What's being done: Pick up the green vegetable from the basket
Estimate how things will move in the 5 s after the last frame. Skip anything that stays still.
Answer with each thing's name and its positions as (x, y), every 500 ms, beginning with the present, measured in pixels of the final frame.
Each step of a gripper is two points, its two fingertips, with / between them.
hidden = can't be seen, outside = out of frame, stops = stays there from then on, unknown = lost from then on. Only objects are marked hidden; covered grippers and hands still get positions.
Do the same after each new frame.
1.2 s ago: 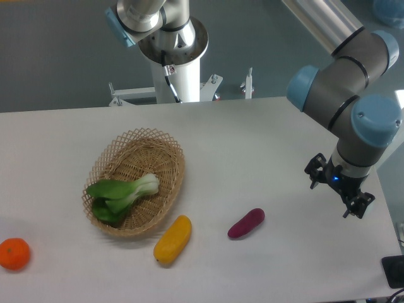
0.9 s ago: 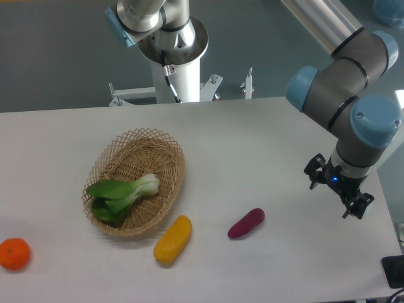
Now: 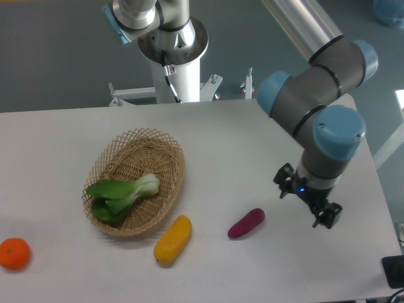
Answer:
green bok choy: (120, 197) (120, 197) (120, 197) (120, 197) (120, 197) (120, 197) (119, 199) (118, 203) (131, 207) (171, 212) (228, 216)
gripper: (309, 220)/(279, 194) (265, 225)/(234, 202) (199, 223)/(172, 199) (161, 212)/(140, 186) (147, 199)/(128, 174) (145, 197)/(126, 173) (138, 191)/(133, 184) (134, 192)/(131, 187) (141, 194)/(137, 189) (182, 198)/(177, 193) (247, 201)/(240, 197)

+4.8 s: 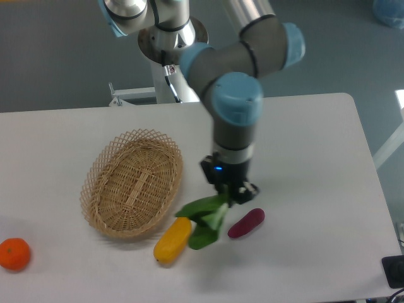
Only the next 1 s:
green bok choy: (208, 217) (267, 215) (302, 217)
gripper: (218, 200)/(212, 195) (282, 194)/(275, 190) (320, 205)/(312, 200)

